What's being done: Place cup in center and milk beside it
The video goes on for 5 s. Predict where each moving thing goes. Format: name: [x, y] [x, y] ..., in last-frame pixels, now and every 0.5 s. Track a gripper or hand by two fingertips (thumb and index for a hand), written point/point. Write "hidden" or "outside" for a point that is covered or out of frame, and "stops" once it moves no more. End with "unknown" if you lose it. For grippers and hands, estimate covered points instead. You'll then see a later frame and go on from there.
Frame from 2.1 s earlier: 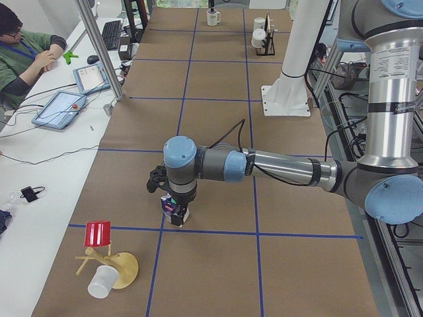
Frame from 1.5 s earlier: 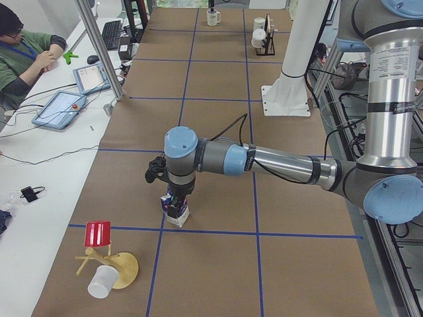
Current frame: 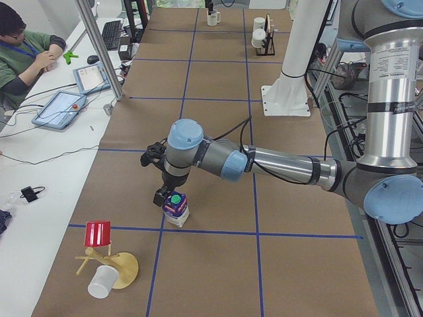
white mug: [213, 18] [213, 18] [212, 17] [209, 17] [197, 18] [188, 26] [194, 48] [200, 71] [208, 84] [215, 93] [215, 94]
robot's right gripper: [210, 17]/[207, 10] [214, 18]/[212, 12] [214, 18]/[214, 17] [212, 17]/[212, 17] [199, 13]/[199, 13] [188, 21]/[188, 21] [185, 46]/[185, 46] [197, 70]/[197, 69] [210, 87]/[210, 87] [213, 94]/[213, 93] [209, 94]/[210, 89]

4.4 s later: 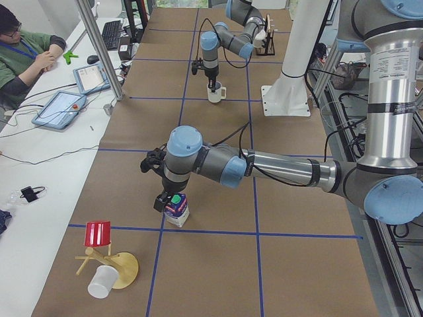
milk carton with green cap: [176, 209] [176, 209] [176, 209] [176, 209] [176, 209] [176, 209] [176, 209] [176, 209] [176, 209] [176, 209] [177, 197]
green-handled reacher tool: [75, 47] [75, 47] [75, 47] [75, 47] [75, 47] [75, 47] [75, 47] [76, 42] [78, 36] [66, 23] [57, 15]
hand on the left: [52, 54]/[56, 58] [52, 54]/[56, 58] [52, 54]/[56, 58] [52, 54]/[56, 58] [52, 54]/[57, 59] [52, 54]/[57, 59] [52, 54]/[57, 59] [57, 51]/[62, 55] [63, 45]/[69, 50] [54, 28]/[58, 32] [46, 15]/[50, 19]
robot's left gripper: [161, 209]/[177, 191] [162, 209]/[177, 191] [161, 209]/[176, 190] [157, 204]/[173, 186] [155, 202]/[172, 185] [157, 204]/[173, 187] [159, 209]/[174, 191] [164, 206]/[178, 189] [163, 211]/[177, 195] [167, 209]/[175, 199] [169, 200]/[176, 190]
robot's right gripper: [213, 93]/[213, 92] [211, 94]/[211, 91] [195, 78]/[196, 69] [179, 41]/[178, 33] [184, 13]/[182, 6] [206, 10]/[205, 3] [213, 12]/[212, 5] stops

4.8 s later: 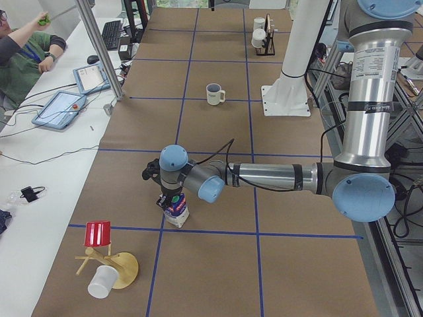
milk carton with green cap: [176, 209] [179, 179] [182, 150] [188, 123] [202, 107] [211, 97] stops
robot's left gripper: [167, 206]/[175, 196] [169, 186]/[175, 177] [172, 148]/[175, 140] [184, 117]/[186, 109] [201, 94]/[202, 88] [211, 93]/[211, 87] [211, 94]/[211, 89] [209, 95]/[211, 83] [190, 101]/[196, 91] [167, 138]/[178, 125] [159, 196]/[171, 177]

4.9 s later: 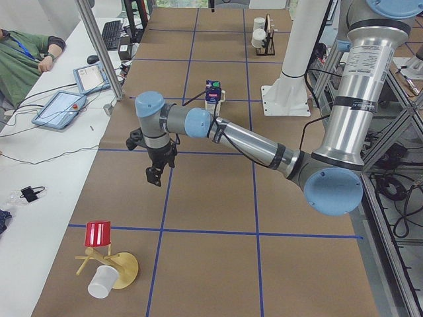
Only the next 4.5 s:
robot's left gripper: [159, 187]/[171, 170] [169, 234]/[178, 211] [185, 242]/[192, 218] [181, 234]/[189, 211] [180, 235]/[189, 212] [181, 238]/[190, 215] [183, 239]/[192, 216] [186, 241]/[194, 217] stops

